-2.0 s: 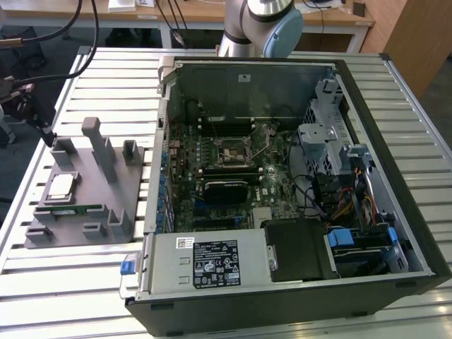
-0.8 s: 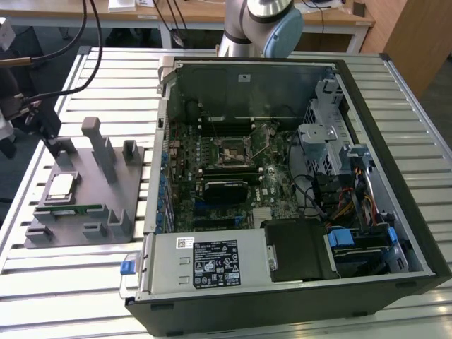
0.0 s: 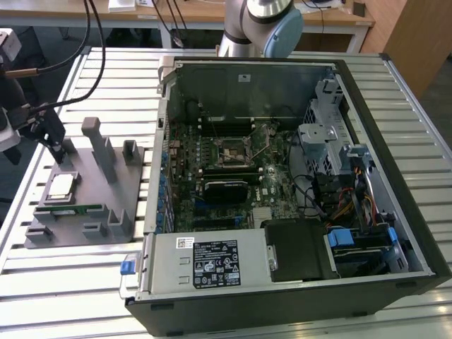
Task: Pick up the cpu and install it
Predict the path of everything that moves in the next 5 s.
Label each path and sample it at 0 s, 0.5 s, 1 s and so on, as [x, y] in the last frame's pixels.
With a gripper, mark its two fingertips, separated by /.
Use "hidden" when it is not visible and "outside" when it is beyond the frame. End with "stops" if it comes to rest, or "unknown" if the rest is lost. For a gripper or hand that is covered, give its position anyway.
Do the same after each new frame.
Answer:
black two-finger gripper: [16, 163]/[60, 162] [19, 167]/[63, 165] [23, 170]/[66, 169] [26, 174]/[67, 172] [28, 176]/[69, 175] [29, 178]/[70, 177] [31, 180]/[72, 179] [33, 183]/[74, 182] [37, 185]/[75, 184] [41, 187]/[75, 185] [43, 188]/[75, 185]

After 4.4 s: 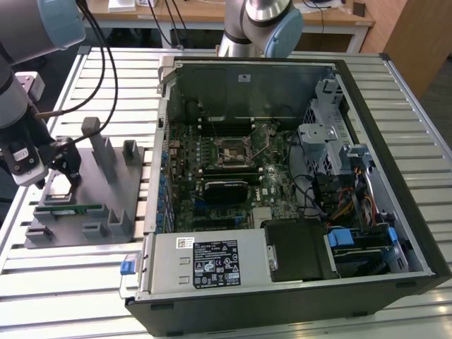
silver square CPU: [61, 185] [61, 185] [61, 185] [61, 185] [61, 185] [60, 184] [59, 183] [58, 182] [57, 180] [56, 178] [54, 177]
black two-finger gripper: [41, 187]/[76, 185] [43, 188]/[75, 185] [44, 188]/[74, 186] [46, 188]/[74, 186] [48, 189]/[73, 186] [47, 188]/[72, 186] [47, 186]/[72, 184] [46, 185]/[71, 183] [45, 183]/[70, 182] [44, 181]/[69, 180] [42, 179]/[68, 178]

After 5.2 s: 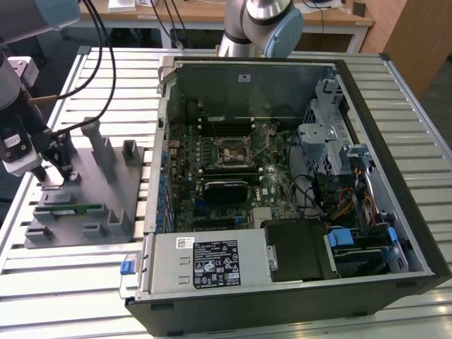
silver square CPU: [54, 176] [53, 175] [52, 174] [51, 173] [51, 172] [50, 172] [50, 171] [49, 170] [48, 168] [46, 165] [43, 162]
black two-finger gripper: [42, 179]/[67, 177] [41, 178]/[66, 176] [40, 177]/[66, 176] [39, 176]/[65, 175] [39, 176]/[65, 174] [38, 175]/[64, 174] [38, 175]/[64, 173] [37, 173]/[63, 172] [36, 171]/[62, 170] [34, 169]/[60, 167] [31, 165]/[58, 164]

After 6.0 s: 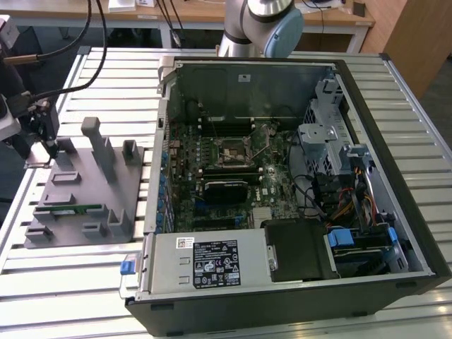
silver square CPU: [39, 155] [37, 152] [35, 148] [32, 145] [31, 143] [28, 139] [25, 135] [20, 129] [16, 123] [13, 118] [9, 112]
black two-finger gripper: [26, 157]/[54, 156] [24, 155]/[52, 153] [21, 151]/[50, 150] [19, 148]/[48, 147] [17, 146]/[46, 145] [14, 142]/[44, 141] [11, 137]/[41, 136] [6, 131]/[37, 130] [2, 126]/[34, 124] [0, 120]/[31, 118] [0, 115]/[28, 113]

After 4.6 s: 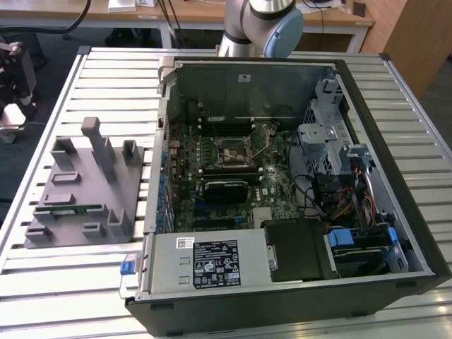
silver square CPU: [13, 117] [9, 111] [5, 105] [1, 98] hidden hidden hidden hidden hidden hidden hidden
black two-finger gripper: [0, 119]/[30, 117] [0, 114]/[27, 112] [0, 108]/[23, 105] [0, 101]/[19, 99] [0, 92]/[14, 90] [0, 83]/[8, 81] outside outside outside outside outside

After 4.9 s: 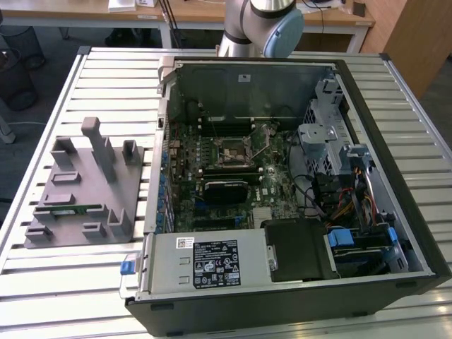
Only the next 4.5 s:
silver square CPU: hidden hidden [0, 65] [3, 64] [11, 64] [16, 65] [21, 65] [25, 65] [30, 66] [36, 66]
black two-finger gripper: outside outside [0, 65]/[16, 64] [0, 65]/[21, 64] [0, 65]/[30, 64] [1, 65]/[36, 64] [3, 66]/[42, 64] [7, 66]/[46, 65] [12, 66]/[50, 65] [19, 67]/[56, 65]

